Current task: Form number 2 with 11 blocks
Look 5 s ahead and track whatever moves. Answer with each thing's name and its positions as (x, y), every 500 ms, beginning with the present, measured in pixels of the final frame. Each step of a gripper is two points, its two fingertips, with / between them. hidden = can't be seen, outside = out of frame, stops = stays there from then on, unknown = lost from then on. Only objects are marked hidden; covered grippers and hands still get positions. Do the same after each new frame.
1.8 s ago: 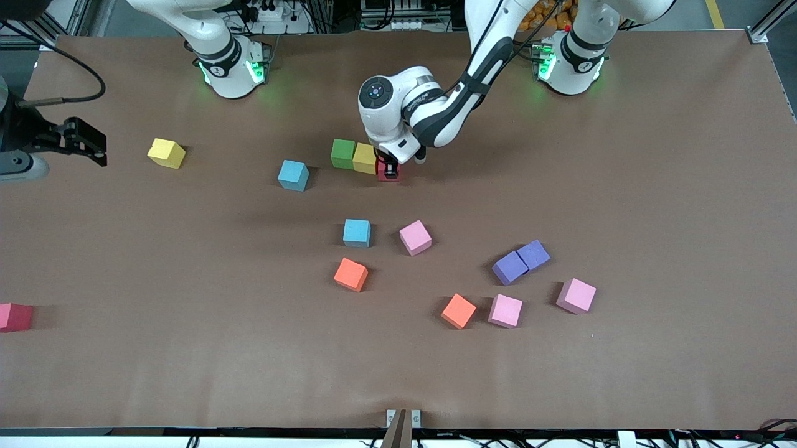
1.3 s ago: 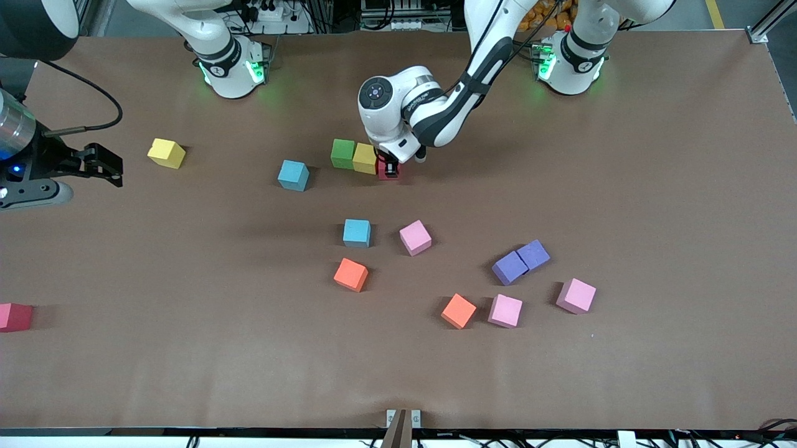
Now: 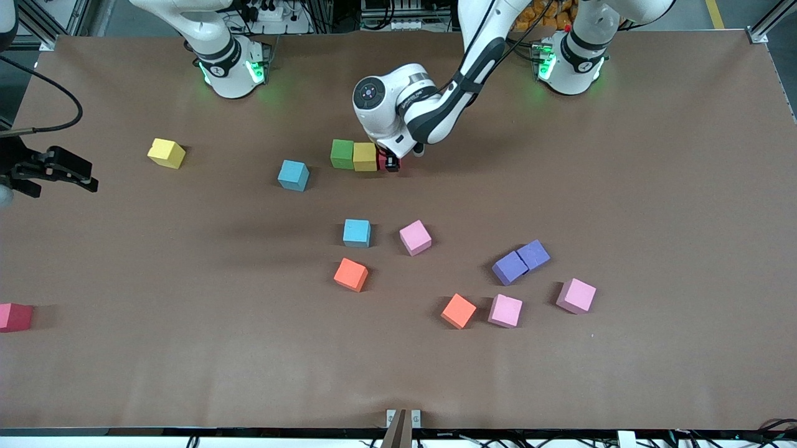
robot's left gripper: (396, 166)/(396, 145) (394, 163)/(393, 141) (394, 161)/(394, 138) (420, 189)/(421, 164) (489, 237)/(493, 208) (557, 268)/(561, 239) (580, 290)/(588, 264) (572, 288)/(576, 261) (557, 264)/(556, 237) (549, 256)/(541, 230) (548, 256)/(539, 231)

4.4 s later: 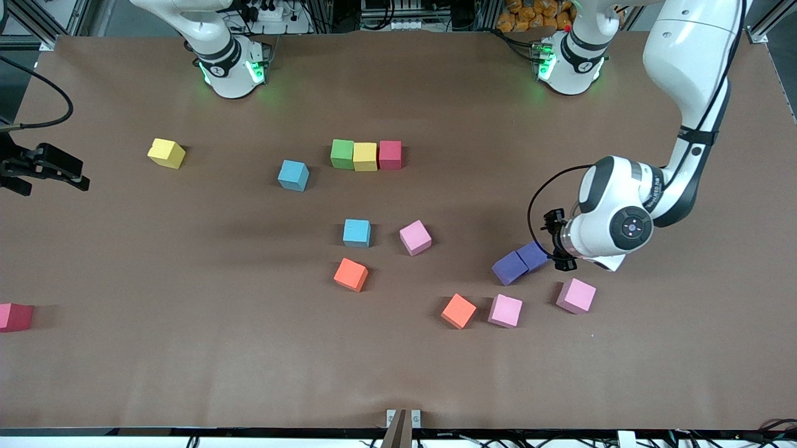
robot's left gripper: (551, 256)/(545, 230) (548, 256)/(539, 231) (548, 256)/(539, 231) (547, 256)/(538, 231) (560, 268)/(546, 245) (568, 274)/(553, 250) (567, 275)/(552, 251) (554, 271)/(541, 247) (542, 267)/(529, 243) stops

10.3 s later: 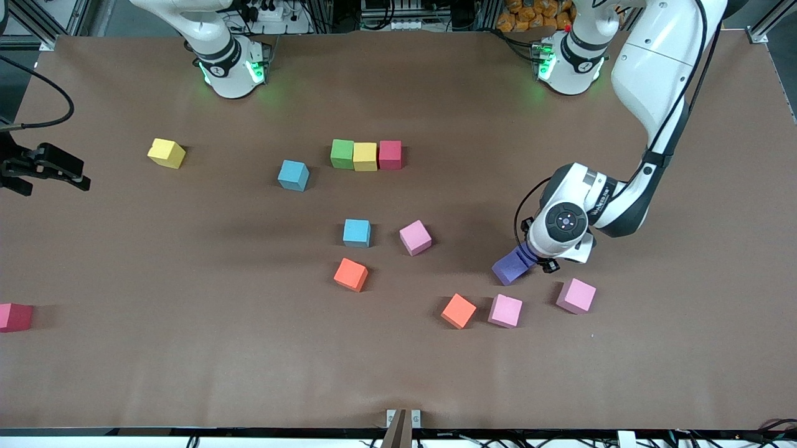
purple block: (530, 254) (528, 247) (510, 236) (464, 218) (418, 200) (401, 193) (393, 191) (389, 188) stops
robot's left gripper: (540, 262)/(528, 240) (540, 259)/(532, 239) (527, 246)/(524, 225) (467, 230)/(473, 209) (416, 207)/(432, 194) (400, 200)/(420, 196) (386, 198)/(406, 196) (378, 192)/(398, 191) stops

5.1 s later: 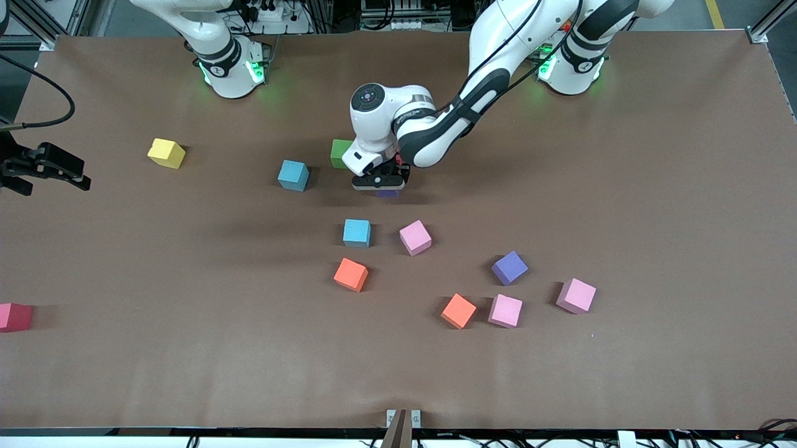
robot's left gripper: (377, 187)/(396, 187) (377, 186)/(396, 186) (373, 183)/(403, 181) (367, 185)/(398, 183) (395, 221)/(428, 212) (476, 265)/(505, 246) (505, 273)/(530, 251) (501, 272)/(526, 251) (496, 273)/(520, 253) (498, 273)/(519, 255) (503, 273)/(518, 260)
robot's right gripper: (33, 190)/(87, 185) (33, 190)/(87, 185) (33, 190)/(87, 185) (33, 190)/(87, 185) (30, 190)/(85, 185) (16, 187)/(73, 183) outside/(62, 182) (10, 181)/(75, 177) (15, 176)/(76, 172) stops

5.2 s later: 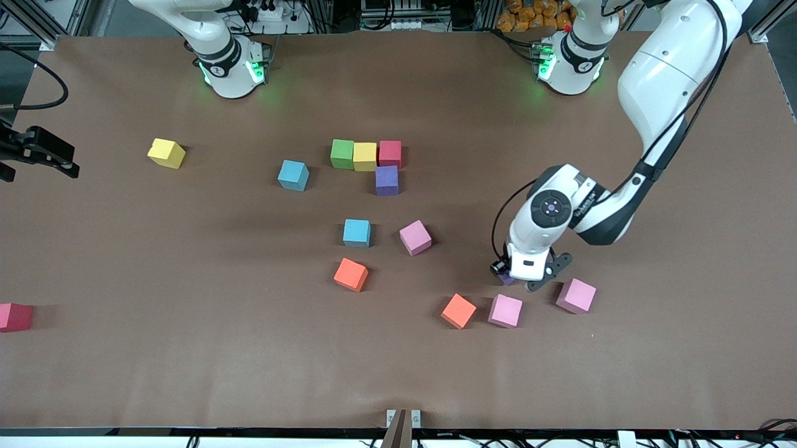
purple block: (511, 268) (460, 240) (414, 218) (397, 217) (394, 218) (390, 214) (387, 209) stops
robot's left gripper: (500, 272)/(516, 259) (456, 245)/(474, 235) (399, 209)/(420, 206) (385, 212)/(404, 209) (381, 214)/(401, 212) (379, 211)/(398, 209) (377, 205)/(395, 204) stops

